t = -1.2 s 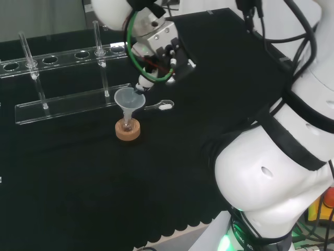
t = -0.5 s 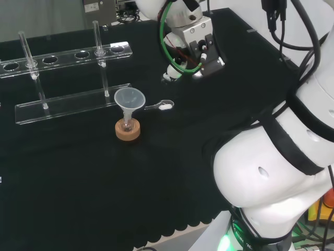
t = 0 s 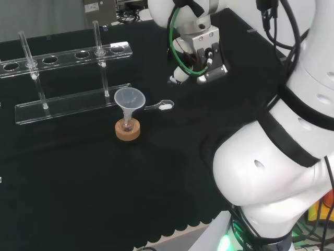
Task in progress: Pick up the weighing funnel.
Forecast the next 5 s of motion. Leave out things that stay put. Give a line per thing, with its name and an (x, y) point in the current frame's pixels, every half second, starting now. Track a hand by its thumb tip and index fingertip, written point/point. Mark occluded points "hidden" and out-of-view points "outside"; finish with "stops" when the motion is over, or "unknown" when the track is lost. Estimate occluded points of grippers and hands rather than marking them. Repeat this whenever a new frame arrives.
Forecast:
robot hand: (170, 84)/(171, 58) (171, 95)/(170, 71) (168, 98)/(165, 78) (167, 103)/(165, 83) (166, 108)/(165, 88) (166, 112)/(165, 93) (165, 113)/(164, 95) (163, 112)/(162, 96) (162, 113)/(162, 97) (163, 113)/(163, 97) (164, 112)/(165, 97)

